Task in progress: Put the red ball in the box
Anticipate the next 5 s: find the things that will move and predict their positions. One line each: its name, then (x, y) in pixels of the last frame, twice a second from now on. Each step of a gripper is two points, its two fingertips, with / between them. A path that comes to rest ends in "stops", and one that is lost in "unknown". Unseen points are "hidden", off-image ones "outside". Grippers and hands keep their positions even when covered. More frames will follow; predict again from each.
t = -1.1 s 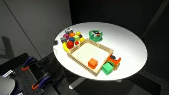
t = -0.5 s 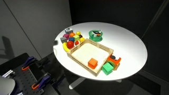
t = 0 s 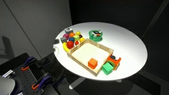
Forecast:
gripper: outside (37, 1)/(27, 2) (50, 8)/(41, 8) (58, 15)/(49, 14) (59, 17)/(51, 16) (61, 20)/(53, 19) (63, 26)/(55, 24) (67, 31)/(59, 29) (69, 37)/(62, 35) (72, 41)/(64, 38) (72, 40)/(65, 38)

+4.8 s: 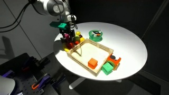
red ball: (70, 45) (70, 45) (70, 45) (70, 45) (70, 44) (70, 41) (74, 44) (78, 47) (83, 52) (88, 57) (88, 56)
gripper: (72, 40)/(65, 38) (72, 41)/(65, 39) (72, 42)/(65, 40) (74, 43)/(67, 41) (73, 44)/(68, 42) (72, 39)/(67, 37) (76, 36)/(71, 35) (81, 39)/(76, 37) (81, 39)/(75, 36) (74, 36)/(68, 33) (68, 32)/(62, 29)

